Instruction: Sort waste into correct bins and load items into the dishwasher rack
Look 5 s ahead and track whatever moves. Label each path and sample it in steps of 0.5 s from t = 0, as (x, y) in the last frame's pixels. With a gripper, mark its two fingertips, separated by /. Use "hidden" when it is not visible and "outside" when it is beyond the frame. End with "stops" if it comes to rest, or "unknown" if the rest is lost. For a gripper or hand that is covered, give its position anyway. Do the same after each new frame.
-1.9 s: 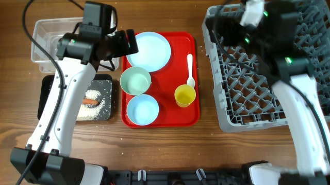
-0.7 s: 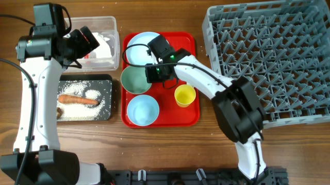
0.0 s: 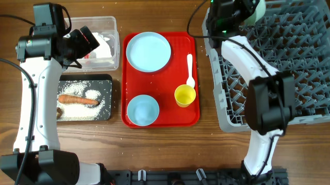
green bowl: (254, 11) (239, 25) (224, 40) (224, 40) (224, 40) (224, 40) hidden hidden hidden (222, 42) (220, 46)
light blue bowl: (143, 110) (143, 110) (143, 110) (141, 110) (139, 110) (141, 96) (220, 56) (255, 44) (250, 52) (241, 69) (235, 85)
robot's right gripper: outside (241, 11)/(241, 11) (217, 25)/(225, 12) (152, 63)/(167, 52) (151, 106)/(158, 104) (158, 104)/(158, 104) (274, 41)/(275, 41) (258, 49)/(258, 49) (260, 52)/(260, 51) (220, 72)/(229, 61) (184, 52)/(187, 50)

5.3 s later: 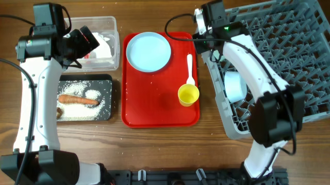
green bowl: (220, 47) hidden (224, 38) hidden (223, 38) (223, 38) hidden (223, 38) (223, 38) hidden hidden
light blue bowl: (236, 86) (236, 86) (234, 82) (232, 79) stops
light blue plate: (148, 52) (148, 52) (148, 52) (148, 52) (148, 52) (152, 49) (167, 35) hidden hidden hidden (256, 35)
robot's right gripper: (201, 41)/(201, 41) (203, 50)/(203, 50) (205, 44)/(206, 44) (187, 51)/(209, 42) (163, 45)/(180, 44) (165, 60)/(172, 61) (175, 56)/(175, 56) (242, 20)/(242, 20) (284, 19)/(284, 19) (262, 24)/(276, 17) (190, 62)/(201, 59)

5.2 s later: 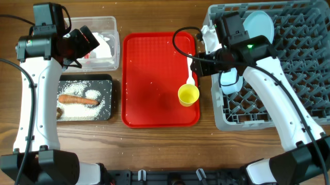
yellow cup: (188, 95) (189, 95) (189, 95) (176, 78) (152, 39) (157, 41) (175, 37) (216, 47) (246, 91) (241, 106) (237, 113)
robot's left gripper: (71, 57)/(94, 41) (119, 44)/(145, 39) (179, 85)/(191, 94) (180, 89)/(180, 89) (146, 42)/(146, 42) (153, 44)/(153, 44) (153, 44)/(153, 43) (149, 47)/(153, 45) (135, 50)/(146, 50) (133, 52)/(144, 52) (131, 52)/(145, 51)
robot's right gripper: (192, 68)/(203, 65) (223, 57)/(234, 58) (231, 57)/(244, 59) (231, 58)/(243, 59) (177, 44)/(186, 36) (161, 49)/(163, 37) (156, 50)/(159, 39) (219, 40)/(229, 42) (251, 90)/(269, 96) (234, 96)/(253, 101) (212, 65)/(227, 65)

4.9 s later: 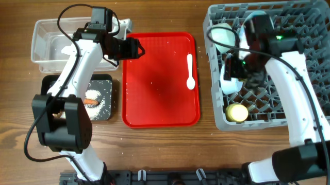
white plastic spoon: (190, 72) (190, 72) (190, 72) (190, 72) (188, 72) hidden (268, 82) (261, 87) (258, 88) stops
robot's left gripper: (133, 53)/(144, 52) (115, 51)/(130, 44) (114, 51)/(130, 44) (112, 52)/(131, 43) (112, 52)/(131, 43) (112, 52)/(131, 43) (111, 52)/(131, 43) (111, 52)/(131, 43) (111, 52)/(131, 43) (111, 52)/(131, 43) (107, 52)/(127, 43)
robot's right gripper: (225, 78)/(243, 80) (183, 68)/(196, 66) (186, 74)/(197, 72) (182, 70)/(192, 69) (185, 73)/(192, 73) (187, 68)/(189, 68) (268, 80)/(271, 81) (254, 82)/(285, 93) (278, 58)/(315, 63) (238, 94)/(264, 93) (238, 94)/(264, 93)

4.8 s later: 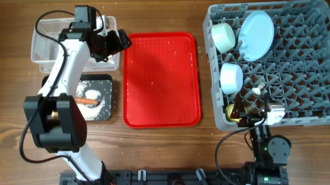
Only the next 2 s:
robot's left gripper: (111, 52)/(131, 43) (88, 37)/(114, 29) (74, 85)/(102, 82) (81, 96)/(107, 94) (84, 100)/(109, 96)

